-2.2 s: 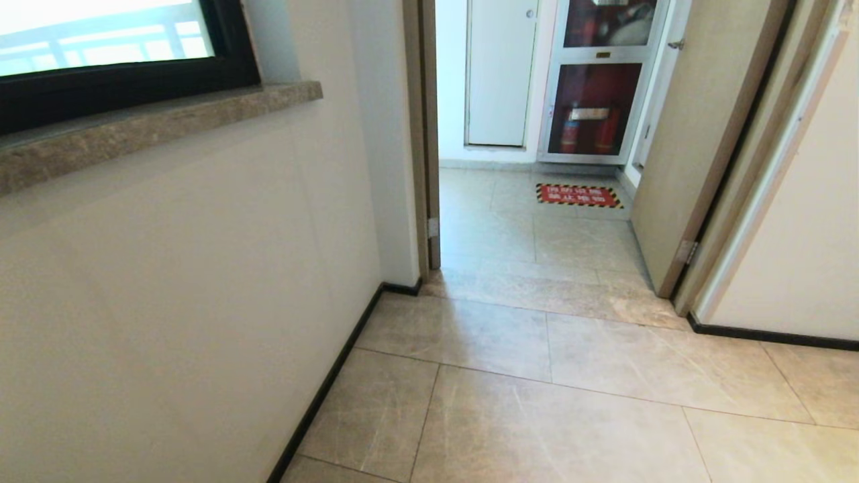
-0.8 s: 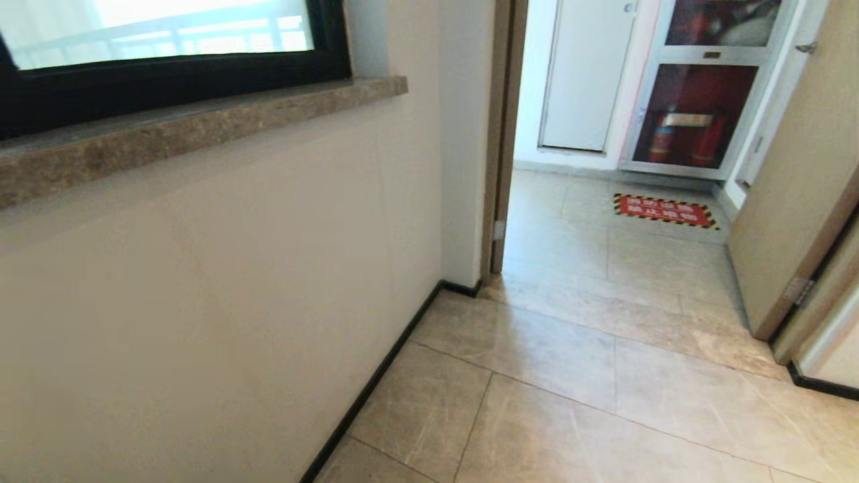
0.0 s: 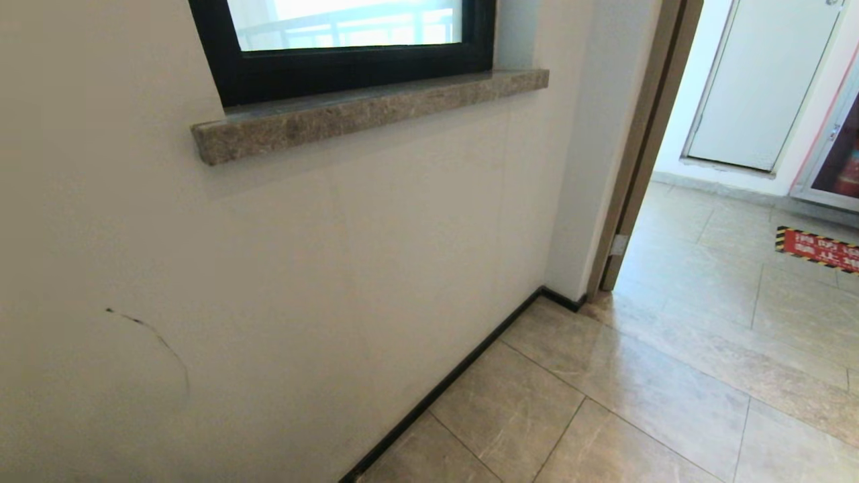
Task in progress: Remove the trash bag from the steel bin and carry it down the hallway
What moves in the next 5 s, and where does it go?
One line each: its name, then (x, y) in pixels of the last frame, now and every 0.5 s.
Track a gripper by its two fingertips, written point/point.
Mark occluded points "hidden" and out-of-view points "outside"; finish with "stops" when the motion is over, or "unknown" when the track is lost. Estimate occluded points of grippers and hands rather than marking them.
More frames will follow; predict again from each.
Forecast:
white plastic trash bag: hidden hidden hidden hidden (260, 440) (297, 436) (267, 468) (270, 473) (277, 473) (304, 471) (305, 471)
robot's left gripper: outside outside outside (90, 408)/(94, 408) (231, 356)/(233, 355) (258, 382)/(260, 381) (257, 429)/(260, 430) (259, 429)/(262, 430) (265, 433)/(268, 434) (278, 439)/(280, 440) (286, 435)/(288, 436)

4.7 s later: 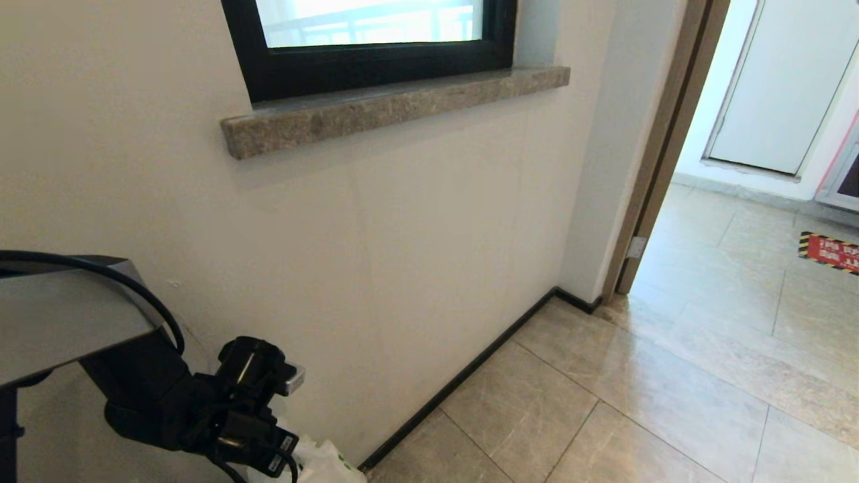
white plastic trash bag: (314, 470) (300, 472) (324, 465) (321, 463) (313, 462) (300, 460) (288, 454) (278, 464) (305, 470) (315, 471) (315, 471)
robot's left gripper: (280, 439)/(282, 440) (291, 430)/(293, 431) (294, 429)/(296, 430) (295, 427)/(298, 428) (284, 423)/(286, 424) (264, 417)/(267, 417) (252, 402)/(255, 402) (254, 411)/(257, 412) (240, 404)/(277, 416) (234, 386)/(279, 393) (200, 371)/(204, 371)

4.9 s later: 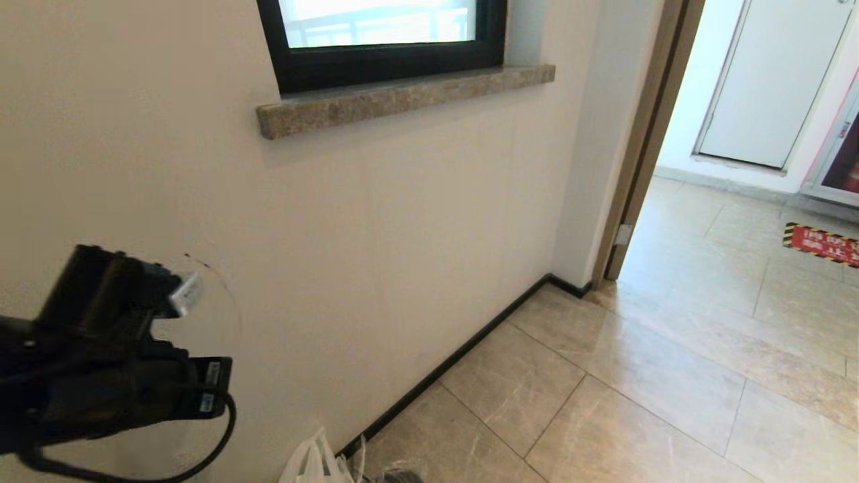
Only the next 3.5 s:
robot's left gripper: (217, 370)/(221, 370) outside outside outside outside stops

